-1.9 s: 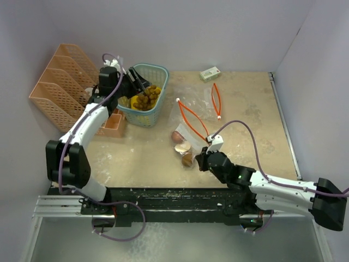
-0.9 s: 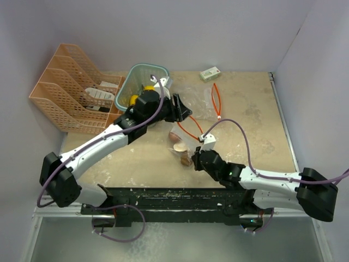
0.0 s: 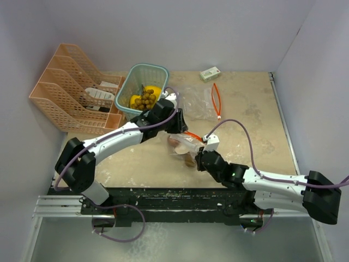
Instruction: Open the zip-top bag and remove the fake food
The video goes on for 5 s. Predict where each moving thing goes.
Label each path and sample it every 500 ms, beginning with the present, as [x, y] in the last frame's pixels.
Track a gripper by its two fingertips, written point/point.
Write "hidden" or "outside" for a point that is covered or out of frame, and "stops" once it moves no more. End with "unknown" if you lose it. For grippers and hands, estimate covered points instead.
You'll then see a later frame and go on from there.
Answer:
clear zip-top bag with orange zipper: [184, 145] [183, 145] [181, 145] [180, 146] [179, 145] [181, 141] [191, 139] [199, 139] [197, 141] [191, 144] [193, 144]
reddish round fake fruit: [173, 141] [172, 141] [172, 143] hidden hidden hidden hidden hidden hidden [195, 142] [197, 142]
white round fake food: [182, 149] [181, 150] [180, 151] [180, 154] [181, 154] [183, 151] [194, 149] [203, 153] [204, 154] [199, 153] [200, 153]
brown fake kiwi: [189, 160] [189, 160] [189, 161] [189, 161] [190, 162] [194, 159] [205, 156] [212, 161] [209, 164] [204, 164] [206, 164]
robot's left gripper: [183, 128]/[187, 128] [180, 131]/[180, 131] [177, 133]/[177, 133] [169, 137]/[174, 138] [168, 136]/[173, 137] [173, 138]/[173, 138] [176, 139]/[176, 139] [192, 127]/[192, 127] [182, 142]/[182, 142] [172, 155]/[172, 155] [170, 133]/[173, 134]
robot's right gripper: [196, 157]/[196, 157] [193, 154]/[204, 152] [183, 138]/[198, 134] [180, 145]/[186, 143] [183, 147]/[183, 147] [188, 139]/[188, 139] [196, 135]/[196, 135] [218, 125]/[218, 125] [185, 142]/[194, 139] [198, 139]/[210, 136] [198, 143]/[210, 140]

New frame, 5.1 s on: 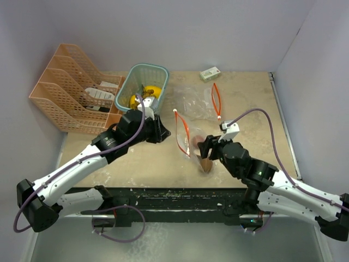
clear zip-top bag with orange zipper: [194, 143] [181, 152] [182, 152] [184, 151] [186, 150] [187, 150] [187, 149] [188, 149] [190, 149] [191, 148] [193, 149]
robot's left gripper: [167, 132]/[170, 133] [171, 134]/[171, 134] [152, 144]/[153, 144] [158, 146]/[158, 146] [159, 147]/[159, 147] [157, 147]/[157, 147] [162, 147]/[162, 147] [166, 145]/[166, 145] [170, 147]/[170, 147] [173, 148]/[176, 148] [176, 153]/[179, 153]
robot's right gripper: [198, 143]/[211, 140] [197, 144]/[209, 141] [198, 145]/[209, 142] [198, 144]/[210, 142] [198, 145]/[210, 143] [198, 145]/[209, 143] [198, 145]/[209, 143] [197, 145]/[208, 143] [200, 142]/[211, 141] [204, 142]/[220, 145] [210, 143]/[210, 143]

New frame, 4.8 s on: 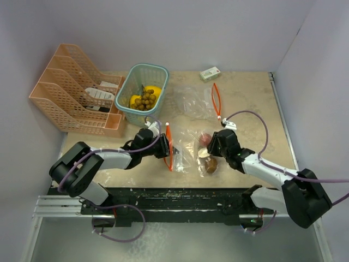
clear zip-top bag with orange zipper: [192, 150] [194, 149] [197, 149] [195, 147] [196, 147] [196, 147] [194, 142] [191, 145] [188, 146] [186, 145] [185, 147]
reddish round fake fruit: [205, 140] [199, 141] [195, 142] [190, 139] [189, 140] [192, 143] [185, 139] [180, 139] [177, 138] [178, 137] [179, 140]
white round fake food: [204, 153] [202, 150] [203, 149] [201, 147] [200, 148] [202, 152] [197, 143] [194, 145] [191, 147] [188, 147] [189, 150]
brown fake kiwi: [211, 165] [210, 160] [213, 159] [211, 157] [211, 159] [211, 163] [209, 150] [204, 154] [199, 158] [196, 160] [199, 162]
robot's left gripper: [176, 152]/[179, 152] [178, 154]/[181, 153] [180, 153]/[183, 152] [181, 154]/[184, 153] [181, 154]/[186, 153] [184, 149]/[190, 148] [183, 150]/[189, 148] [184, 152]/[190, 150] [186, 150]/[186, 150] [180, 145]/[180, 145] [171, 149]/[179, 149]
robot's right gripper: [208, 146]/[212, 147] [208, 139]/[208, 139] [210, 143]/[210, 143] [202, 143]/[202, 143] [203, 142]/[203, 142] [208, 144]/[209, 144] [198, 137]/[198, 137] [186, 143]/[186, 143] [186, 143]/[186, 143] [197, 141]/[197, 141] [200, 144]/[202, 144]

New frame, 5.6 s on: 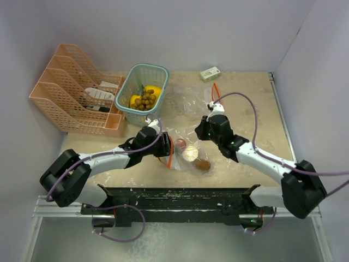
clear zip-top bag with orange zipper: [184, 150] [185, 151] [183, 154] [180, 156] [180, 156] [180, 156] [180, 156] [180, 157] [179, 158] [178, 159] [177, 160]
reddish round fake fruit: [181, 144] [179, 146] [175, 146] [172, 147] [172, 147] [172, 147] [173, 148] [171, 149] [169, 150] [167, 151] [165, 154]
white round fake food: [190, 153] [190, 154] [184, 160] [183, 162] [182, 161] [182, 161] [182, 160] [182, 162] [181, 162] stops
brown fake kiwi: [202, 164] [203, 163] [198, 168] [196, 170] [197, 170] [197, 170] [197, 170] [197, 170] [195, 172] [194, 173] [193, 174]
robot's left gripper: [171, 151]/[178, 150] [171, 152]/[178, 151] [171, 153]/[178, 152] [167, 150]/[179, 149] [159, 147]/[171, 147] [160, 150]/[168, 149] [160, 149]/[169, 148] [161, 149]/[171, 148] [166, 146]/[170, 145] [163, 145]/[169, 145] [160, 154]/[167, 154]
robot's right gripper: [196, 129]/[197, 129] [186, 139]/[186, 139] [177, 148]/[177, 148] [178, 148]/[178, 148] [179, 139]/[179, 139] [179, 140]/[179, 140] [176, 143]/[176, 143] [172, 147]/[172, 147] stops

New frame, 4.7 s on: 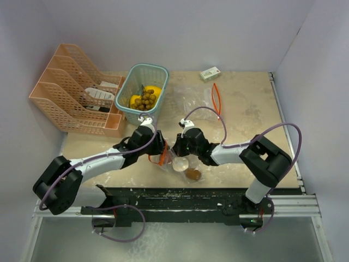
reddish round fake fruit: [166, 151] [164, 156] [162, 161] [160, 163] [156, 159] [148, 142] [141, 119] [143, 106] [145, 102] stops
robot's left gripper: [163, 148]/[169, 147] [159, 157]/[167, 156] [158, 160]/[170, 159] [157, 162]/[165, 162] [153, 162]/[162, 162] [146, 145]/[156, 145] [135, 114]/[145, 112] [132, 96]/[146, 92] [132, 102]/[147, 96] [138, 141]/[146, 139] [149, 166]/[150, 165]
robot's right gripper: [171, 149]/[171, 149] [171, 149]/[171, 149] [171, 150]/[171, 150] [171, 150]/[171, 150] [171, 151]/[171, 151] [172, 151]/[172, 151] [173, 152]/[173, 152] [173, 152]/[173, 152] [174, 149]/[174, 149] [177, 142]/[177, 142] [182, 145]/[182, 145]

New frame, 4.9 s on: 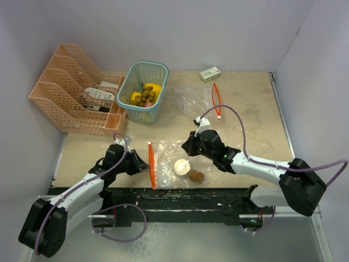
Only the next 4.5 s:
clear zip-top bag with orange zipper: [178, 164] [178, 164] [178, 164] [182, 163] [188, 164] stops
white round fake food: [182, 167] [182, 167] [183, 167] [186, 167] [193, 169] [195, 171] [193, 172] [189, 176] [187, 178] [189, 180]
brown fake kiwi: [196, 176] [196, 176] [196, 176] [199, 177] [206, 179] [207, 181] [207, 182] [205, 184] [204, 182] [206, 180]
robot's left gripper: [147, 167]/[149, 166] [151, 158]/[151, 158] [154, 158]/[154, 158] [167, 165]/[167, 165] [176, 164]/[178, 164] [180, 166]/[182, 166] [179, 164]/[181, 164] [181, 166]/[184, 165] [179, 171]/[185, 170] [184, 177]/[185, 177]
robot's right gripper: [182, 145]/[182, 145] [184, 148]/[184, 148] [185, 145]/[185, 145] [188, 146]/[194, 146] [191, 156]/[192, 156] [194, 152]/[198, 152] [204, 168]/[204, 168] [198, 173]/[198, 173] [191, 168]/[191, 168] [193, 165]/[193, 165]

